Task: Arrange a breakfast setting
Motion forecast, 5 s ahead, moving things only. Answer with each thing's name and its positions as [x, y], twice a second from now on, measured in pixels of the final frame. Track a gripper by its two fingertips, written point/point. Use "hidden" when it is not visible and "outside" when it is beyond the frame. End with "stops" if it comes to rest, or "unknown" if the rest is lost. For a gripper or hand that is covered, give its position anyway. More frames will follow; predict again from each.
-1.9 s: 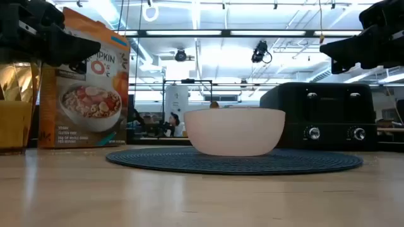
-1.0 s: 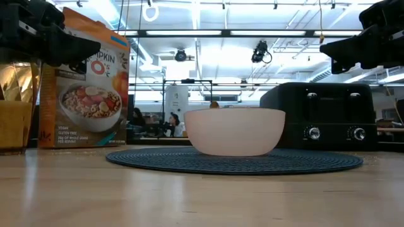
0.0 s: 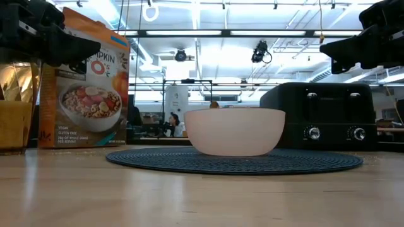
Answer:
left gripper: [100, 46]/[98, 48] [100, 46]/[98, 48] [100, 46]/[98, 48] [100, 46]/[98, 48] [100, 46]/[98, 48] [100, 46]/[98, 48] [100, 46]/[98, 48] [100, 40]/[97, 42] [102, 18]/[100, 21] [106, 9]/[101, 12] [111, 10]/[101, 13]

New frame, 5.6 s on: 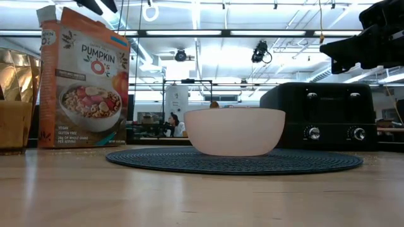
orange Pumpkin O's cereal box: [85, 83] [85, 83] [88, 82] [90, 81] [102, 69] [121, 41] [123, 32] [135, 19] [149, 3] [147, 0] [148, 0]
left gripper: [116, 12]/[102, 15] [98, 29]/[71, 25] [93, 33]/[74, 30] [87, 37]/[78, 35] [89, 30]/[86, 29] [97, 6]/[94, 5] outside outside outside outside outside
right gripper: [320, 48]/[322, 50] [320, 48]/[322, 50] [320, 48]/[322, 50] [320, 48]/[322, 50] [320, 46]/[322, 47] [319, 31]/[320, 33] [300, 11]/[301, 15] [249, 12]/[248, 25] [217, 13]/[220, 38] [194, 3]/[198, 14] [187, 0]/[190, 2]

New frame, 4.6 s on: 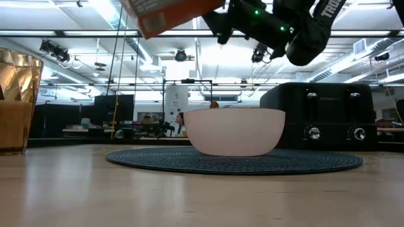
orange Pumpkin O's cereal box: [146, 0] [148, 0] [186, 0] [223, 0] [264, 2] [299, 8] [312, 22] [319, 38] [316, 35] [319, 26] [327, 28]
right gripper: [189, 0]/[194, 8] [186, 0]/[189, 0] [224, 0]/[226, 0] [261, 0]/[263, 0] [301, 0]/[302, 0] [337, 0]/[333, 0] [359, 2]/[351, 4] [377, 4]/[366, 9] [375, 0]/[365, 6] outside outside

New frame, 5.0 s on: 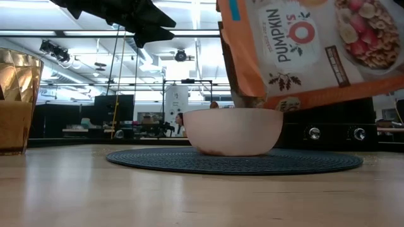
orange Pumpkin O's cereal box: [327, 28] [331, 25] [335, 21] [331, 5] [328, 0] [328, 0] [303, 0] [286, 0] [280, 0] [274, 0] [252, 0]
left gripper: [176, 25]/[174, 37] [176, 18]/[174, 30] [174, 8]/[172, 21] [171, 4]/[170, 10] [173, 0]/[172, 0] [186, 0]/[185, 2] [207, 0]/[209, 13] [248, 0]/[244, 0] [268, 0]/[259, 0] [266, 0]/[260, 0] outside

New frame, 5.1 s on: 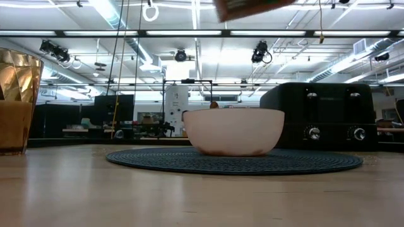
orange Pumpkin O's cereal box: [247, 0] [193, 14] [141, 38] [102, 66] [86, 79] [83, 85] stops
left gripper: outside outside [134, 39]/[125, 38] [104, 74]/[93, 72] [91, 93]/[79, 90] [87, 88]/[68, 86] [92, 65]/[60, 62] [92, 30]/[68, 31] outside outside outside
right gripper: outside outside [318, 0]/[318, 0] [314, 0]/[316, 0] [310, 2]/[312, 3] [307, 7]/[308, 9] [305, 9]/[307, 11] [304, 11]/[306, 13] [304, 12]/[306, 14] [304, 13]/[306, 15] [293, 19]/[297, 29]

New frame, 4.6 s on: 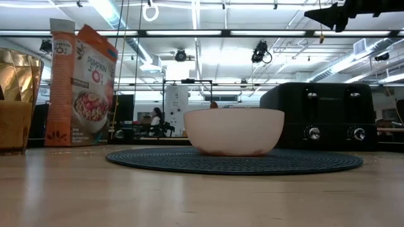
shallow off-white plate: hidden hidden hidden hidden hidden hidden hidden hidden [56, 87] [115, 139] [112, 149]
right gripper: [304, 13]/[306, 15] [290, 21]/[295, 32] [274, 32]/[284, 42] [259, 34]/[272, 44] [256, 13]/[268, 28] [268, 14]/[271, 18] outside outside outside outside outside

